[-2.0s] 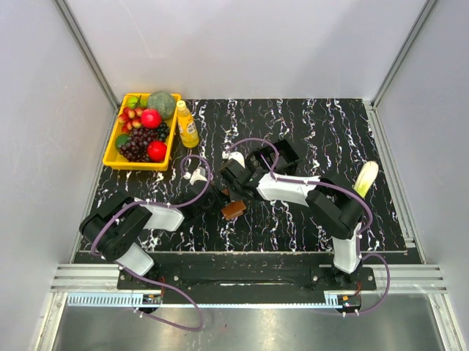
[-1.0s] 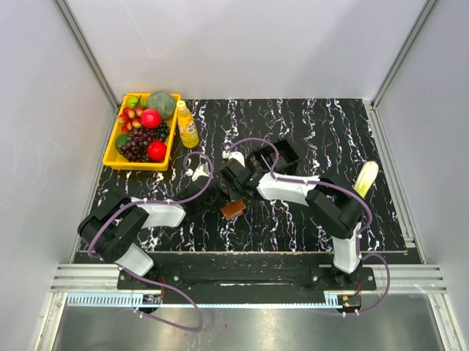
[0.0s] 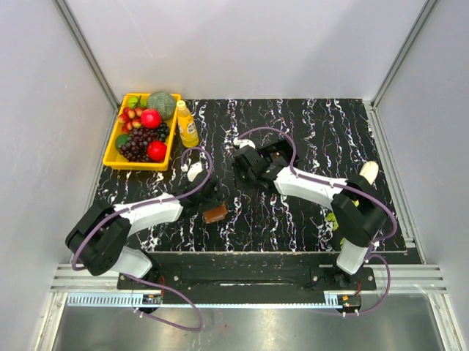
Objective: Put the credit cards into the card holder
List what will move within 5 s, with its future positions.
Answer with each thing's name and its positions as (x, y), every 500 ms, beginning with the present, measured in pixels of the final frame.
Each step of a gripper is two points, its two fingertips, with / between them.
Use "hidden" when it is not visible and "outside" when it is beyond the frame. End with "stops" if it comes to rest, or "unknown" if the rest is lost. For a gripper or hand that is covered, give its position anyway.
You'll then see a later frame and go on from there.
brown leather card holder: (213, 209) (202, 214) stops
robot's left gripper: (213, 203)/(220, 200) (201, 209)/(201, 209) (206, 208)/(206, 208) (208, 208)/(211, 207) (206, 205)/(209, 205) (208, 206)/(208, 206) (205, 208)/(205, 208) stops
robot's right gripper: (236, 185)/(236, 185) (230, 197)/(231, 197) (230, 203)/(231, 203) (230, 205)/(231, 204) (229, 206)/(230, 206) (228, 206)/(229, 206) (218, 205)/(219, 204) (214, 211)/(214, 211) (208, 210)/(208, 210) stops

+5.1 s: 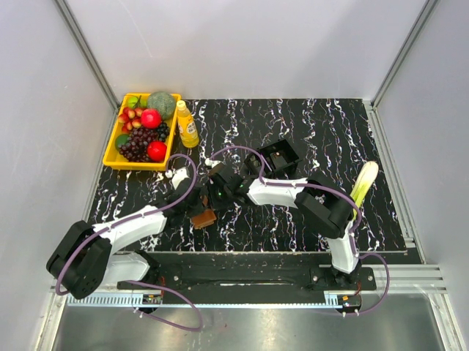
brown leather card holder: (202, 214) (200, 214) (199, 215) (198, 217) (197, 222) (198, 221) (196, 219) (197, 209) (211, 192) stops
robot's left gripper: (202, 206)/(202, 206) (199, 206)/(199, 206) (199, 206)/(199, 206) (197, 209)/(197, 209) (195, 213)/(195, 213) (195, 212)/(195, 212) (194, 212)/(194, 212) (197, 203)/(197, 203) (214, 201)/(214, 201) (181, 175)/(194, 169) (193, 183)/(199, 181)
robot's right gripper: (208, 207)/(208, 207) (204, 206)/(204, 206) (204, 207)/(204, 207) (202, 209)/(202, 209) (215, 212)/(215, 212) (200, 232)/(200, 232) (194, 233)/(194, 233) (199, 223)/(199, 223) (219, 202)/(219, 202) (216, 198)/(216, 198) (222, 200)/(222, 200)

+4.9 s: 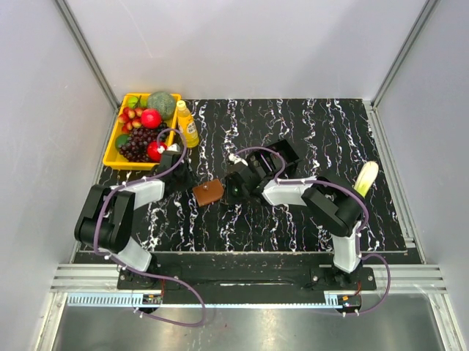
brown leather card holder: (208, 192) (213, 195) (217, 199) (218, 200) (217, 200) (217, 200) (216, 200) (216, 200) (218, 200) stops
robot's left gripper: (192, 182)/(198, 180) (206, 201)/(209, 200) (200, 210)/(203, 208) (200, 209)/(205, 206) (203, 210)/(207, 208) (204, 209)/(208, 208) (194, 201)/(198, 199) (202, 198)/(206, 196) (206, 196)/(208, 195) stops
robot's right gripper: (222, 200)/(222, 200) (229, 194)/(229, 194) (226, 191)/(227, 190) (216, 201)/(218, 201) (213, 199)/(214, 199) (212, 198)/(213, 199) (211, 198)/(213, 199) (211, 198)/(213, 198) (214, 196)/(216, 197) (222, 191)/(223, 191) (235, 195)/(235, 195)

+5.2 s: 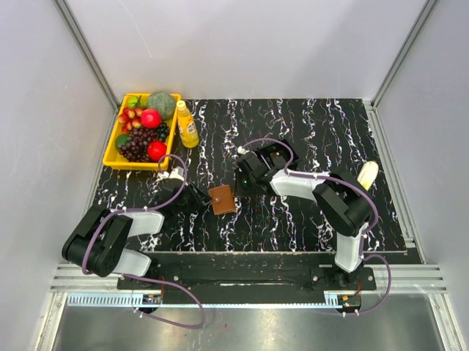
robot's right gripper: (235, 194)/(235, 194) (232, 195)/(232, 195) (232, 195)/(232, 195) (230, 195)/(230, 195) (228, 197)/(228, 197) (226, 197)/(226, 197) (229, 201)/(229, 201) (226, 199)/(228, 199) (229, 198)/(229, 198) (225, 193)/(225, 193) (225, 199)/(225, 199)

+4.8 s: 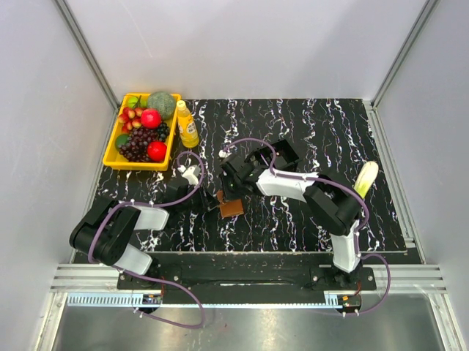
robot's right gripper: (224, 200)/(224, 200) (229, 195)/(229, 195) (244, 200)/(244, 200) (243, 201)/(243, 201) (242, 202)/(242, 202) (243, 202)/(243, 202) (244, 193)/(244, 193) (226, 190)/(226, 190) (228, 202)/(228, 202) stops

